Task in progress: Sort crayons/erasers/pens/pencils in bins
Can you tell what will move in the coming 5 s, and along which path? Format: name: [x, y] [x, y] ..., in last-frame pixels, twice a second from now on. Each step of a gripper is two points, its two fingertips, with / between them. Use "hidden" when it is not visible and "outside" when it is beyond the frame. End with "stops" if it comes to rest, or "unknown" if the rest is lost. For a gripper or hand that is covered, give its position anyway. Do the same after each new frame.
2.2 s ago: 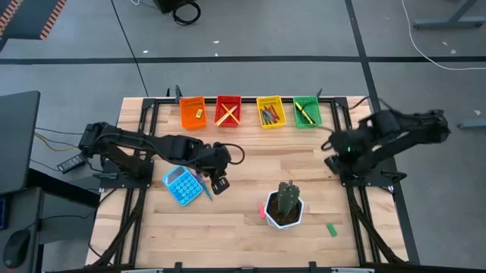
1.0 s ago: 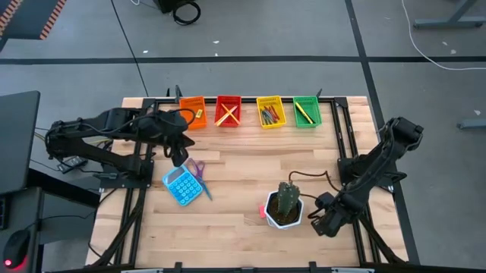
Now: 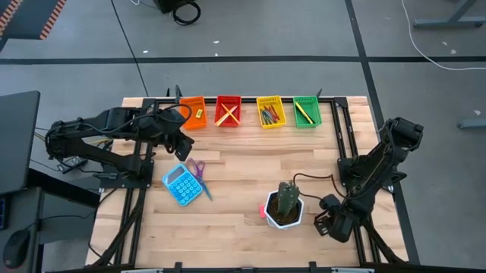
green eraser: hidden hidden hidden hidden hidden hidden hidden [318, 181] [291, 140] [269, 122] [251, 108]
robot's left gripper: [194, 142]/[194, 142] [194, 142]/[194, 143] [194, 144]/[194, 145] [193, 147]/[193, 148] [193, 147]/[193, 148] [193, 147]/[193, 147] [196, 145]/[196, 145] [212, 129]/[213, 130] [224, 115]/[227, 119] [250, 103]/[250, 105] [252, 102]/[251, 103]
robot's right gripper: [328, 229]/[336, 225] [328, 235]/[335, 232] [329, 231]/[336, 228] [330, 231]/[335, 227] [334, 230]/[338, 227] [334, 228]/[335, 228] [334, 216]/[334, 216] [316, 176]/[317, 176] [291, 141]/[291, 141] [264, 121]/[264, 121] [253, 109]/[253, 109]

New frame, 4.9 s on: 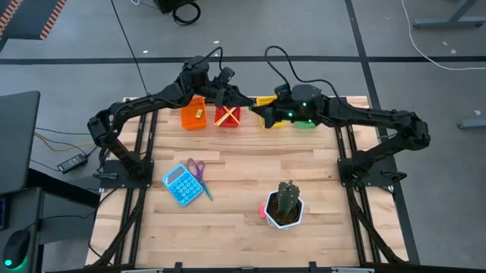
green eraser: [251, 108] [251, 108] [250, 108] [249, 108] [247, 108] hidden hidden hidden [190, 116] stops
robot's left gripper: [253, 103]/[251, 104] [251, 95]/[249, 96] [254, 104]/[253, 106] [253, 107]/[253, 109] [253, 105]/[254, 105] [220, 98]/[220, 98] [193, 99]/[193, 99] [195, 111]/[196, 111] [193, 113]/[194, 114] [191, 114]/[193, 116] [189, 112]/[195, 116]
robot's right gripper: [252, 109]/[253, 109] [253, 114]/[253, 113] [254, 112]/[254, 112] [254, 111]/[254, 111] [254, 112]/[255, 111] [260, 124]/[264, 122] [262, 120]/[265, 118] [264, 124]/[268, 122] [265, 125]/[269, 123] [276, 146]/[280, 144] [305, 178]/[310, 176]

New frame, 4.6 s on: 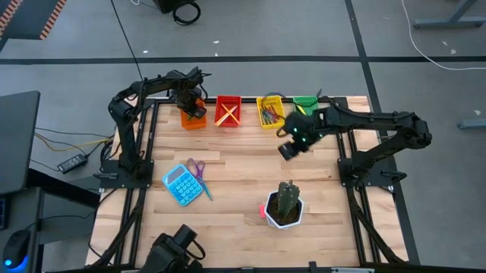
cactus in white pot: [284, 206] [284, 206] [284, 206] [284, 206] [283, 207] [284, 208] [289, 208] [296, 208] [302, 210] [308, 212] [312, 212]
robot's left gripper: [190, 114]/[193, 116] [188, 111]/[195, 115] [185, 101]/[194, 105] [184, 93]/[193, 96] [187, 95]/[195, 98] [187, 95]/[195, 98] [187, 95]/[195, 98] [187, 96]/[195, 99] [194, 102]/[200, 106] [214, 130]/[217, 137] [226, 151]/[227, 159]
robot's right gripper: [284, 154]/[288, 152] [308, 184]/[313, 182] [311, 203]/[316, 201] [310, 201]/[315, 201] [298, 207]/[303, 207] [300, 201]/[304, 202] [302, 200]/[305, 199] [314, 201]/[316, 200] [327, 204]/[329, 203] stops

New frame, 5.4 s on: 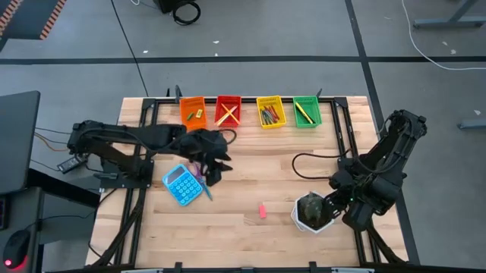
robot's left gripper: [230, 161]/[231, 169] [251, 196]/[248, 205] [257, 196]/[252, 207] [255, 183]/[251, 195] [256, 186]/[250, 196] [264, 205]/[256, 212] [265, 213]/[257, 218] [266, 212]/[258, 217] [265, 205]/[259, 210] [263, 200]/[260, 203] [266, 202]/[266, 203]
robot's right gripper: [331, 200]/[337, 195] [337, 201]/[342, 195] [345, 198]/[350, 192] [318, 164]/[323, 160] [279, 153]/[283, 150] [282, 145]/[287, 142] [283, 147]/[288, 144] [284, 154]/[288, 150] stops

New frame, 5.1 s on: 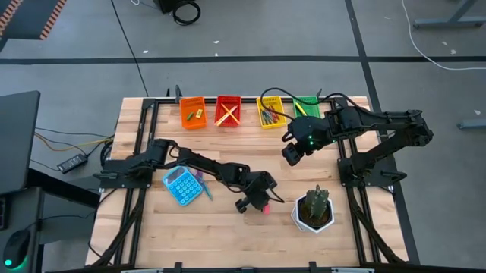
pink eraser: [267, 208] [265, 208] [265, 208] [265, 208] [265, 208] hidden hidden hidden [263, 206] [259, 197] [259, 198]
robot's left gripper: [267, 202]/[266, 203] [262, 200]/[262, 200] [261, 197]/[261, 199] [259, 200]/[266, 204] [263, 199]/[271, 203] [261, 205]/[268, 209] [267, 207]/[272, 211] [265, 210]/[266, 211] [265, 209]/[265, 209] [253, 185]/[254, 185] [252, 195]/[250, 200]

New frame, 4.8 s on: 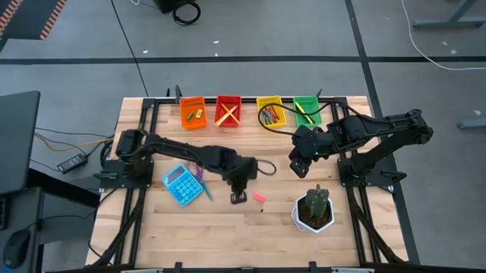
pink eraser: [259, 198] [259, 198] [259, 198] [259, 198] [259, 198] [262, 196] [265, 190] hidden hidden hidden [206, 140]
robot's left gripper: [244, 187]/[245, 189] [259, 189]/[254, 199] [261, 190]/[257, 201] [260, 192]/[256, 202] [260, 193]/[257, 201] [259, 194]/[258, 198] [264, 188]/[262, 192] [256, 168]/[255, 171] [243, 155]/[243, 159] [228, 142]/[228, 144] [206, 128]/[207, 130]
robot's right gripper: [291, 160]/[295, 154] [291, 156]/[295, 151] [290, 153]/[295, 148] [290, 149]/[295, 145] [289, 145]/[295, 141] [289, 145]/[295, 140] [289, 145]/[295, 140] [289, 141]/[295, 136] [290, 137]/[295, 131] stops

